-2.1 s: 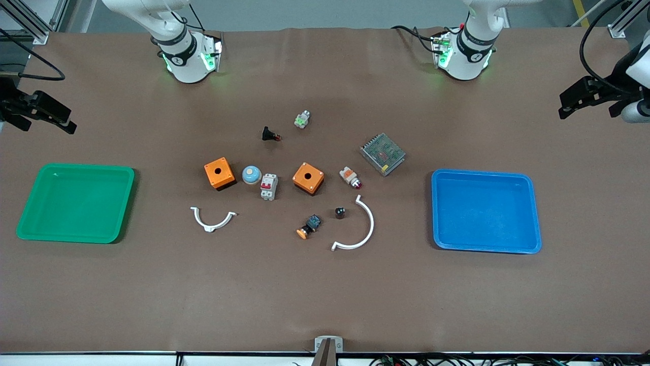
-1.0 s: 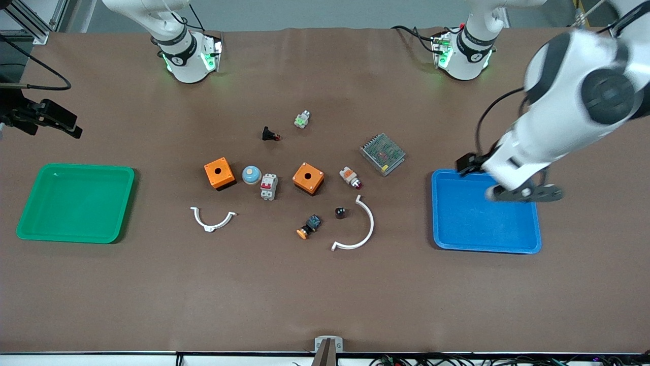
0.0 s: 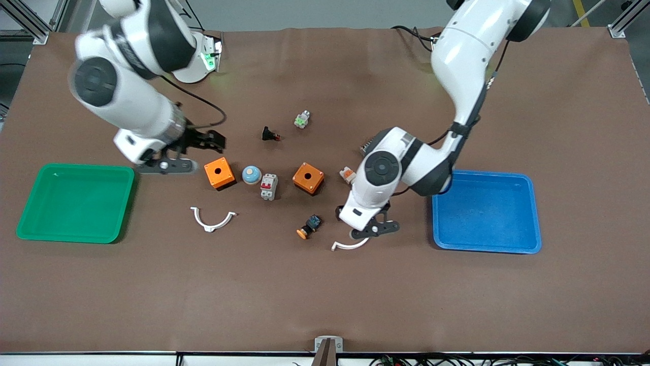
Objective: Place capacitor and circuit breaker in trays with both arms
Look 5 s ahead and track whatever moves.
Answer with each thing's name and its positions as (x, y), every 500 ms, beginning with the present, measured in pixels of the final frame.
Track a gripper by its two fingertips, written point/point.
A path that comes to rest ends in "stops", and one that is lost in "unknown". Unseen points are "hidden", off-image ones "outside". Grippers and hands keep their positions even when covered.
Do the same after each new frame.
white circuit breaker with red switch: (269, 186) (269, 186) (269, 186) (269, 186) (269, 186) (268, 187) (267, 188) (230, 181) (149, 175) (83, 187) (62, 203)
small black capacitor: (340, 212) hidden hidden hidden hidden hidden hidden hidden hidden hidden (484, 205)
robot's left gripper: (346, 219)/(371, 214) (331, 216)/(354, 211) (332, 214)/(350, 210) (334, 214)/(348, 210) (336, 218)/(346, 215) (399, 241)/(410, 236) (480, 242)/(490, 235) (502, 223)/(511, 216) (504, 210)/(512, 203) (491, 208)/(499, 203) (483, 211)/(499, 199)
robot's right gripper: (187, 150)/(220, 149) (245, 159)/(275, 160) (248, 174)/(276, 177) (251, 182)/(278, 184) (251, 182)/(278, 185) (256, 183)/(274, 185) (260, 184)/(271, 185) (237, 178)/(249, 180) (134, 174)/(149, 175) (40, 187)/(55, 187) (34, 203)/(48, 202)

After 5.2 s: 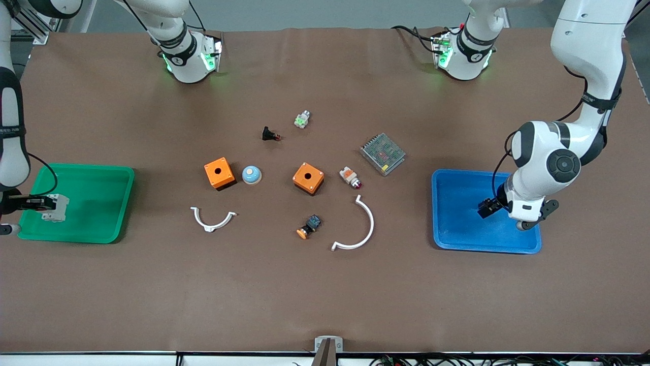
white circuit breaker with red switch: (55, 207) (60, 209) (64, 211) stops
robot's left gripper: (483, 213)/(502, 198) (502, 220)/(527, 204) (543, 220)/(580, 212) (599, 186)/(647, 181) (597, 133)/(648, 129) (581, 119)/(627, 117) (571, 116)/(616, 114) (562, 115)/(607, 114) (564, 115)/(609, 114) (565, 116)/(611, 114) (570, 115)/(615, 113)
robot's right gripper: (39, 206)/(52, 206) (50, 212)/(62, 211) (54, 211)/(66, 211) (44, 211)/(67, 212) (17, 184)/(51, 185) (35, 160)/(71, 161) (56, 154)/(91, 154) (49, 158)/(86, 158) (27, 158)/(67, 159) stops

